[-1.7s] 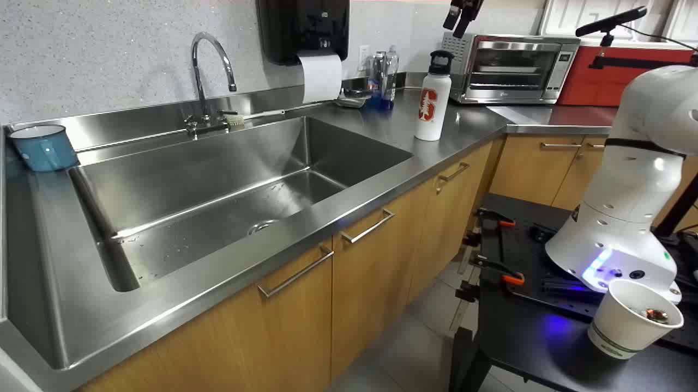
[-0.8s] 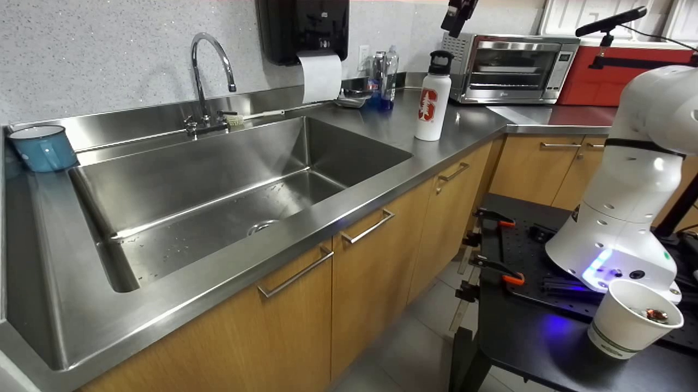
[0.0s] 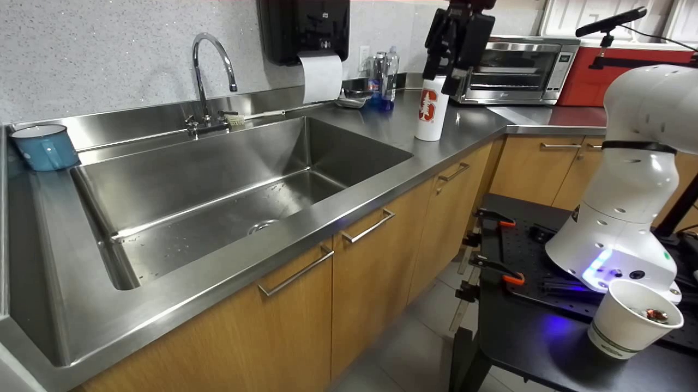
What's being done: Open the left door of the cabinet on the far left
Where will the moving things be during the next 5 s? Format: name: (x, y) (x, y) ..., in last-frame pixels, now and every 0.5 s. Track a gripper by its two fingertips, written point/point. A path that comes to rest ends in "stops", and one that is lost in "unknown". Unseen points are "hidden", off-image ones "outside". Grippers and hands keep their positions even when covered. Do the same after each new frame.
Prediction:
gripper: (426, 80)/(446, 94) (431, 106)/(462, 128) (424, 134)/(455, 165) (412, 199)/(437, 249) (374, 239)/(385, 293) (338, 273)/(341, 327) (331, 281)/(333, 335) (330, 278)/(335, 325) (332, 265)/(339, 301) (324, 254)/(332, 285) (321, 249)/(328, 277)

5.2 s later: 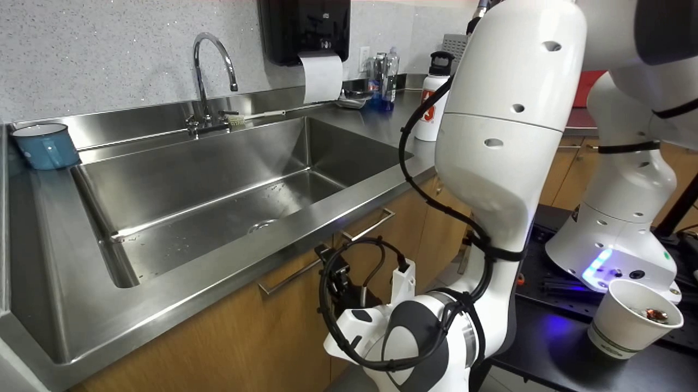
wooden cabinet door with metal handle: (249, 340) (249, 340) (249, 340) (249, 340) (250, 341) (255, 345) (260, 352) (256, 368) (213, 380) (154, 382) (125, 382)
gripper: (319, 250)/(326, 275) (316, 255)/(320, 270) (313, 252)/(316, 266) (312, 260)/(313, 264) (314, 262)/(314, 266) (326, 278)/(327, 282) (339, 301)/(339, 305) (352, 362)/(352, 368) outside outside outside

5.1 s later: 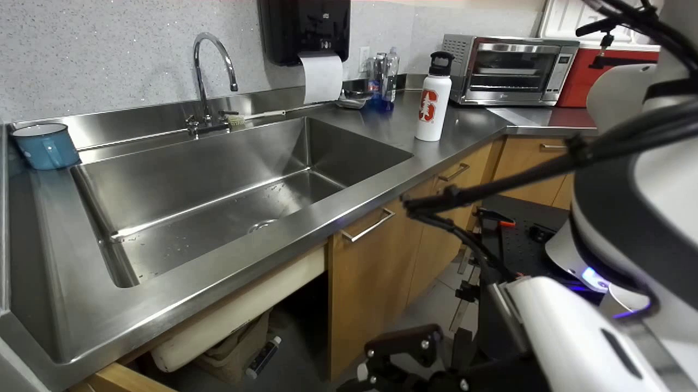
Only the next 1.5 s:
wooden cabinet door with metal handle: (119, 382) (105, 383) (96, 384) (94, 384)
gripper: outside (393, 325)/outside (422, 245)/(466, 326) (426, 228)/(468, 301)

